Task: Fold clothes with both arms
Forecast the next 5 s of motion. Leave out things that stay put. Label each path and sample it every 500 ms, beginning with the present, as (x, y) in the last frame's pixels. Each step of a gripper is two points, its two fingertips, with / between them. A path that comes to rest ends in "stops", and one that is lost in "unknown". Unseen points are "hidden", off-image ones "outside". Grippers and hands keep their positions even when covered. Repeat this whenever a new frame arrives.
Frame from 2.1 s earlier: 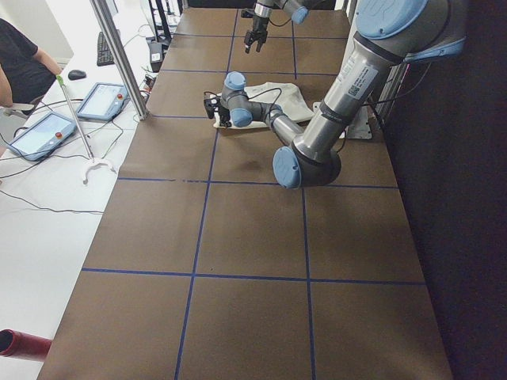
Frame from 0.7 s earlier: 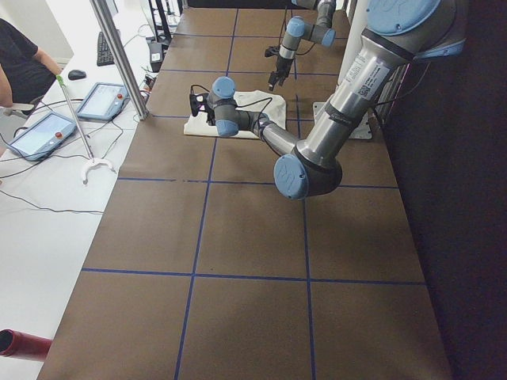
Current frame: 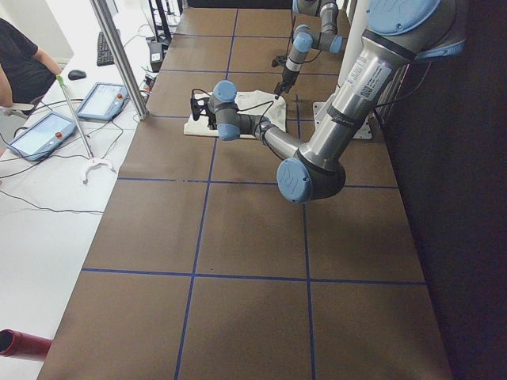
robot's left gripper: (209, 126)/(208, 116) (209, 126)/(208, 117) (209, 126)/(208, 117) (210, 127)/(208, 117) (210, 128)/(208, 118) (218, 124)/(215, 114) (258, 130)/(254, 121) (279, 136)/(275, 128) (288, 138)/(284, 130) (292, 139)/(288, 134) (291, 132)/(291, 132)
robot's right gripper: (277, 99)/(286, 93) (277, 101)/(286, 96) (278, 103)/(286, 98) (278, 105)/(285, 100) (282, 103)/(282, 103) (285, 98)/(286, 98) stops

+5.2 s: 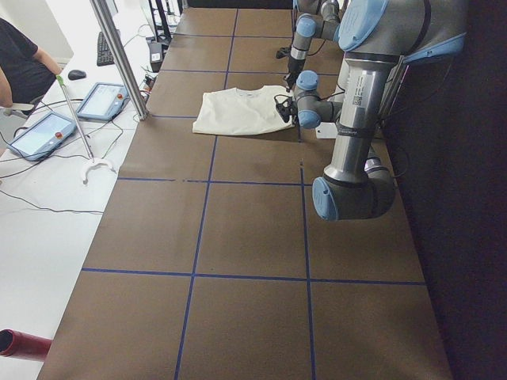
cream shirt: (244, 111) (254, 109) (249, 111) (245, 111) (243, 111) stops
robot's left gripper: (293, 124)/(293, 124) (301, 102)/(300, 102) (275, 94)/(275, 94) (253, 103)/(253, 103) (235, 114)/(235, 113) (223, 122)/(223, 121) (216, 121)/(215, 114) (222, 127)/(222, 126) (234, 128)/(233, 128) (240, 113)/(240, 113) (250, 120)/(250, 120)
robot's right gripper: (288, 93)/(289, 92) (295, 78)/(296, 78) (275, 70)/(275, 69) (253, 76)/(253, 76) (242, 84)/(243, 84) (235, 93)/(235, 93) (232, 96)/(233, 95) (229, 95)/(235, 92) (225, 83)/(236, 79) (226, 79)/(237, 75) (226, 76)/(237, 72)

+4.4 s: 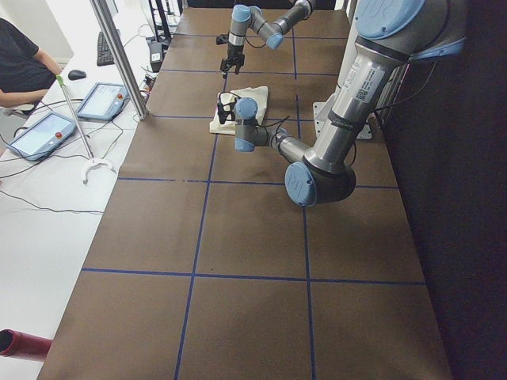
robot's left gripper: (238, 114)/(238, 114) (249, 118)/(249, 118) (250, 125)/(250, 125) (249, 131)/(249, 131) (242, 133)/(242, 133) (234, 147)/(234, 147) (220, 188)/(220, 188) (203, 230)/(203, 230) (210, 242)/(211, 239) (229, 264)/(231, 240) (232, 271)/(235, 242)
robot's right gripper: (226, 79)/(236, 75) (225, 76)/(237, 73) (226, 76)/(237, 72) (225, 74)/(236, 70) (225, 71)/(236, 67) (229, 60)/(238, 56) (230, 33)/(236, 28) (240, 11)/(241, 4) (248, 5)/outside (249, 4)/outside (253, 6)/(253, 0)

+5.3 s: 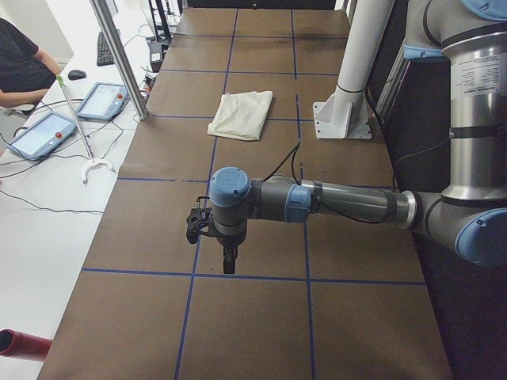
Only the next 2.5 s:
robot's left gripper: (231, 269)/(233, 241) (227, 267)/(231, 239) (231, 272)/(234, 243) (248, 285)/(249, 256) (258, 287)/(256, 257) (258, 285)/(257, 256)

